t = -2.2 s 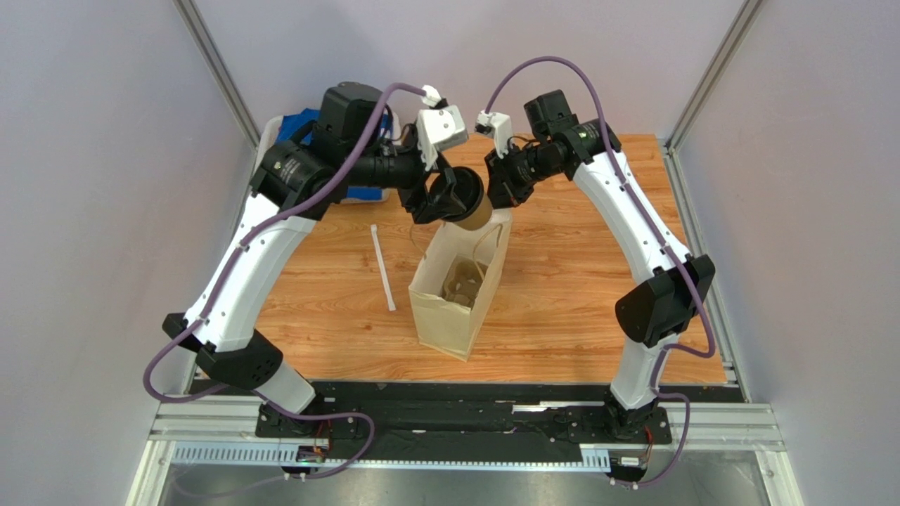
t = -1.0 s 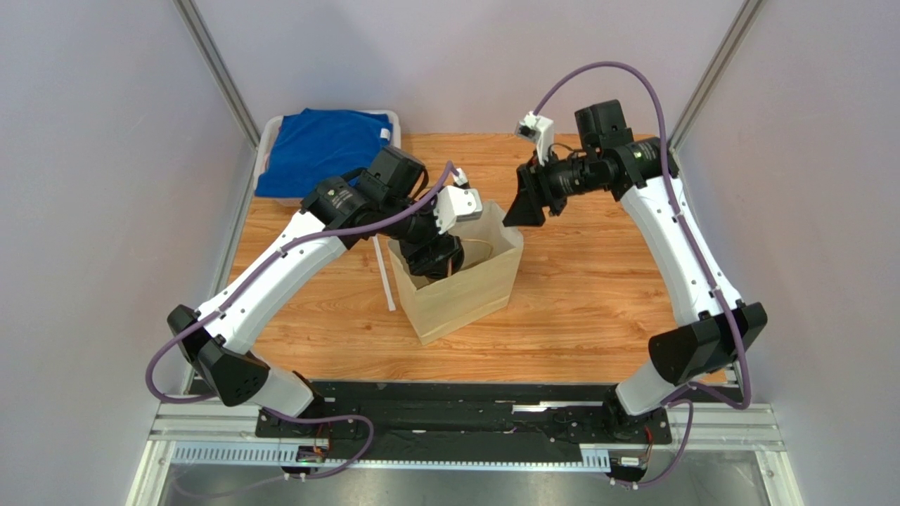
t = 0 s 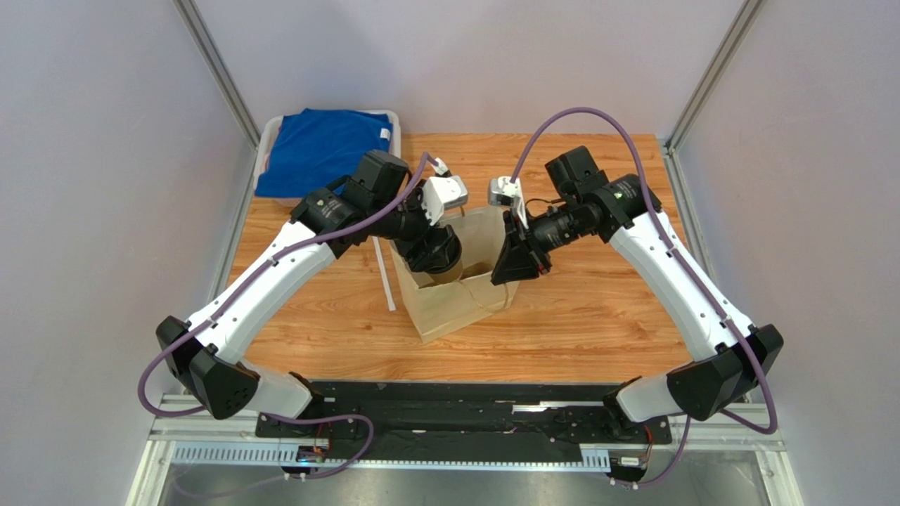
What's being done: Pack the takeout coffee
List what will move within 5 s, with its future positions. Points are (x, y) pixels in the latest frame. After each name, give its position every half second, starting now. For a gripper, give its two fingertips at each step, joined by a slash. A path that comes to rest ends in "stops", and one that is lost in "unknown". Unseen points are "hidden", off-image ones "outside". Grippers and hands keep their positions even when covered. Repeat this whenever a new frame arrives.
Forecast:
coffee cup with black lid: (442, 257) (446, 264) (448, 271) (447, 273) (447, 275) hidden hidden hidden hidden hidden hidden
brown paper bag: (456, 275) (461, 273) (461, 273) (461, 273) (461, 274) (463, 276) (462, 285) (457, 293) stops
robot's left gripper: (434, 233)/(448, 262) (444, 245)/(455, 275) (448, 252)/(455, 283) (445, 256)/(452, 287) (445, 260)/(451, 291) (439, 264)/(444, 299) (438, 266)/(442, 302) (438, 283)/(438, 318) (439, 283)/(438, 319) (442, 276)/(442, 311) (458, 273)/(456, 308)
robot's right gripper: (493, 280)/(493, 277) (508, 204)/(518, 188) (475, 213)/(482, 186) (475, 222)/(482, 192) (500, 224)/(500, 224) (500, 231)/(500, 231) (509, 260)/(509, 260) (497, 252)/(508, 215) (486, 280)/(483, 238) (469, 257)/(469, 257) (466, 259)/(466, 259)

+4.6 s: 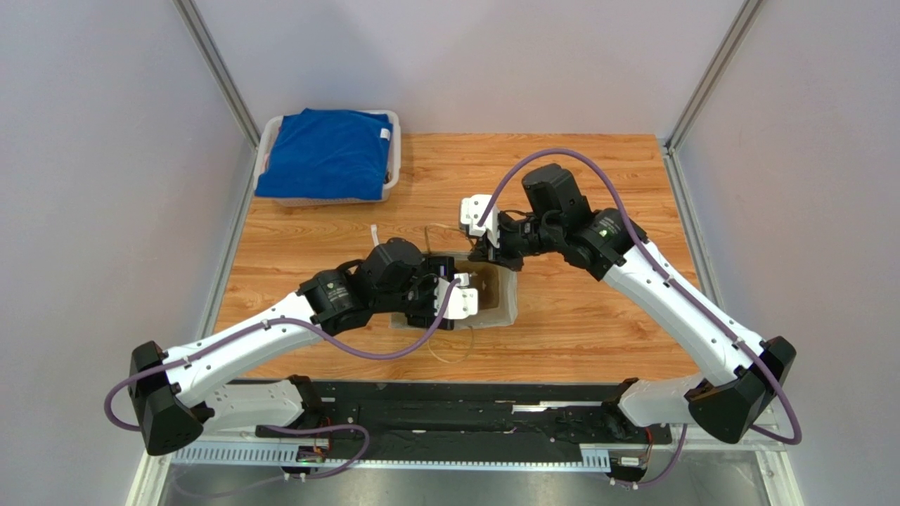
brown paper bag: (454, 291) (453, 296) (449, 304) stops
robot's left gripper: (447, 272)/(447, 308) (461, 275)/(459, 309) (460, 280)/(457, 314) (464, 278)/(462, 311) (469, 278)/(467, 310) (466, 282)/(464, 315) (458, 286)/(457, 320) (465, 285)/(464, 319) (469, 287)/(468, 320) (469, 274)/(472, 309) (468, 271)/(471, 305)

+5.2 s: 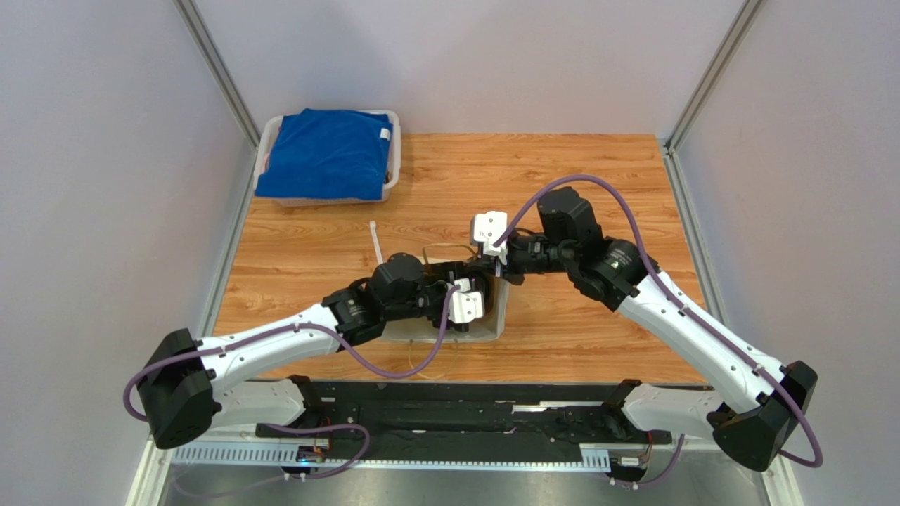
coffee cup with black lid: (475, 288) (478, 281) hidden hidden hidden hidden (481, 261) (480, 265) (483, 269) stops
brown paper bag: (443, 302) (444, 292) (461, 270) (461, 258) (461, 256) (460, 254) (458, 254) (458, 256) (461, 261) stops
robot's left gripper: (469, 272)/(473, 307) (469, 275)/(471, 308) (478, 257)/(481, 289) (478, 248)/(481, 278) (479, 246)/(482, 274) (478, 245)/(481, 273) (474, 246)/(479, 280) (469, 245)/(474, 281) (468, 233)/(475, 270) (468, 233)/(474, 272) (467, 226)/(476, 265)
robot's right gripper: (466, 267)/(466, 267) (468, 263)/(468, 263) (472, 228)/(472, 228) (475, 208)/(475, 208) (478, 206)/(478, 206) (477, 205)/(477, 205) (475, 203)/(475, 203) (477, 204)/(477, 204) (482, 215)/(482, 215) stops

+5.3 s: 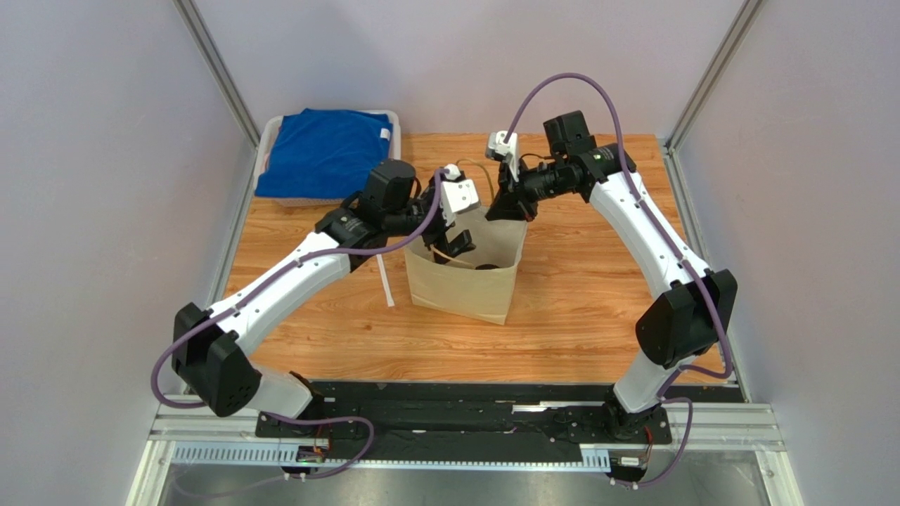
brown paper bag: (465, 264) (468, 260) (482, 250) stops
white wrapped straw: (381, 264) (381, 264) (381, 264) (381, 264) (380, 264) (374, 260) (367, 234) (427, 185) (490, 192) (484, 222) hidden
robot's left gripper: (462, 206)/(475, 246) (422, 159)/(451, 191) (349, 199)/(384, 198) (366, 245)/(387, 242) (369, 249)/(385, 247) (377, 246)/(377, 246) (373, 208)/(373, 208) (430, 123)/(430, 123) (496, 187)/(496, 187) (490, 222)/(490, 222) (483, 206)/(485, 224)
robot's right gripper: (487, 217)/(487, 217) (492, 214)/(492, 214) (496, 207)/(496, 207) (497, 210)/(500, 199) (496, 215)/(505, 185) (495, 209)/(507, 175) (495, 183)/(513, 150) (506, 160)/(532, 130) (531, 165)/(562, 145) (536, 169)/(567, 150) (539, 169)/(570, 150)

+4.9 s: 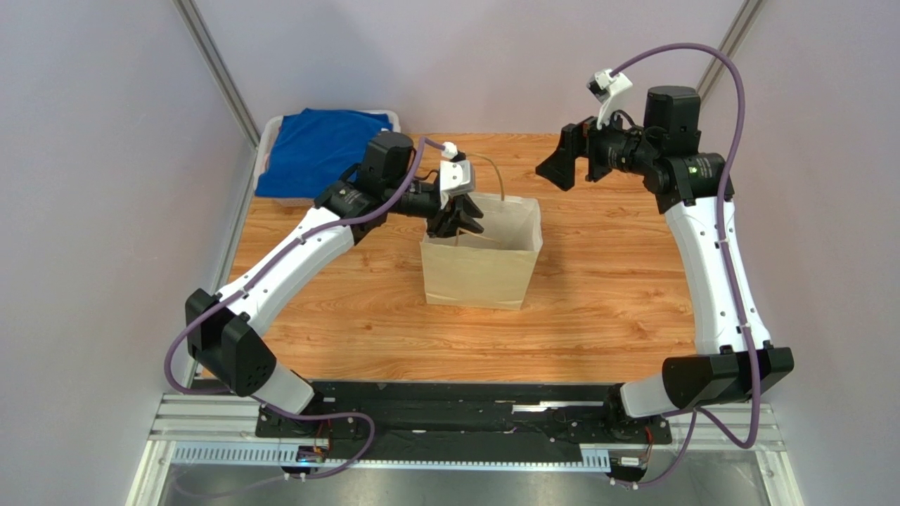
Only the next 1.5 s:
robot's left gripper: (484, 217)/(484, 230) (443, 145)/(453, 171) (335, 136)/(373, 158) (336, 245)/(369, 256)
robot's right gripper: (539, 169)/(570, 150) (541, 161)/(573, 145) (575, 178)/(610, 172) (587, 243)/(623, 240)

